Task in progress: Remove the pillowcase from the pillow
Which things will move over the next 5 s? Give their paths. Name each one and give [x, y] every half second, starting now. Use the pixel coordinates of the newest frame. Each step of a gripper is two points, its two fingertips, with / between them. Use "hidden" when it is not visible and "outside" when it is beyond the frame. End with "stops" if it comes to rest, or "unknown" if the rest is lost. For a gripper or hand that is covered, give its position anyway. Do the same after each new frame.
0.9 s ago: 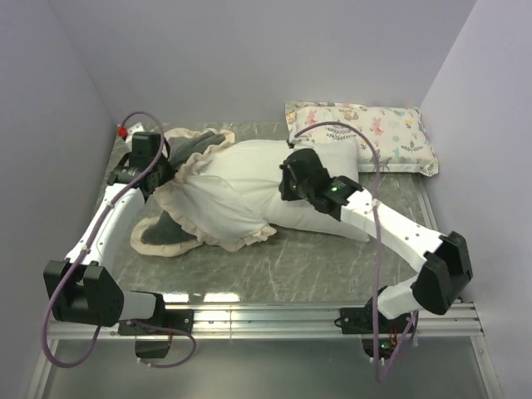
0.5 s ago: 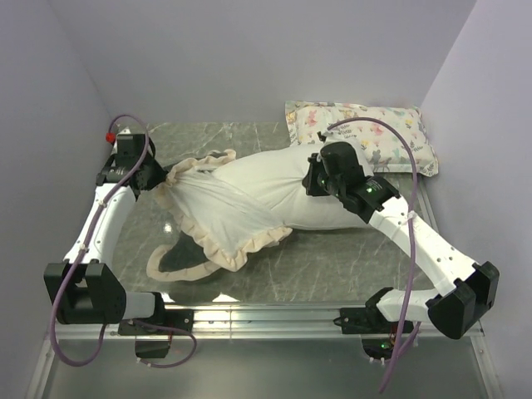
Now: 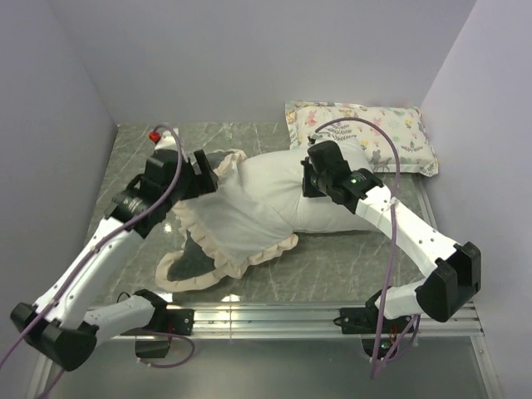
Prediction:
white pillow: [289, 190] [293, 188] [291, 191] [291, 191] [304, 194] [292, 189] [291, 180] [291, 181] [292, 184] [295, 200] [296, 192]
grey ruffled pillowcase: [225, 224] [224, 216] [215, 218] [213, 215] [203, 189] [203, 183] [206, 176] [208, 175] [207, 177] [204, 185] [216, 197]
robot's left gripper: [188, 183]/[216, 177] [201, 224]/[229, 223] [214, 228]/[214, 228] [210, 227]/[210, 227] [147, 174]/[147, 173] [151, 181]/[156, 177] [174, 181]/[203, 174] [180, 215]/[211, 209] [195, 202]/[195, 202] [169, 148]/[170, 148] [212, 159]/[217, 158]
robot's right gripper: [305, 186]/[305, 186] [303, 175]/[303, 175] [283, 205]/[307, 197] [289, 212]/[289, 212] [304, 165]/[304, 165] [303, 180]/[303, 180] [299, 172]/[299, 172] [300, 172]/[300, 172] [303, 173]/[303, 173] [307, 164]/[307, 164] [282, 155]/[303, 153]

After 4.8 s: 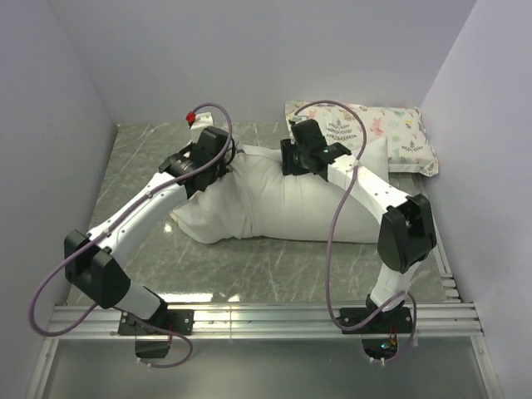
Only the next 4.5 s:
white pillow: [296, 195] [296, 186] [293, 182] [292, 180] [295, 189] [315, 214] [320, 195] [309, 178] [305, 203] [303, 207]
grey ruffled pillowcase: [214, 199] [220, 193] [218, 191] [215, 187] [207, 182] [192, 208] [185, 216] [175, 219] [168, 219] [167, 221]
robot's left gripper: [212, 167]/[218, 166] [221, 156]/[224, 155] [206, 162]/[231, 154] [207, 192]/[236, 187] [188, 184]/[188, 184] [134, 199]/[134, 199] [129, 200]/[129, 200] [108, 200]/[108, 200] [127, 188]/[145, 169] [190, 177]/[214, 172]
robot's right gripper: [282, 171]/[295, 169] [296, 132]/[323, 130] [271, 185]/[290, 182] [273, 179]/[273, 179] [284, 176]/[284, 176] [325, 176]/[325, 176] [338, 165]/[338, 165] [337, 147]/[337, 147] [297, 201]/[302, 200] [295, 180]/[317, 179]

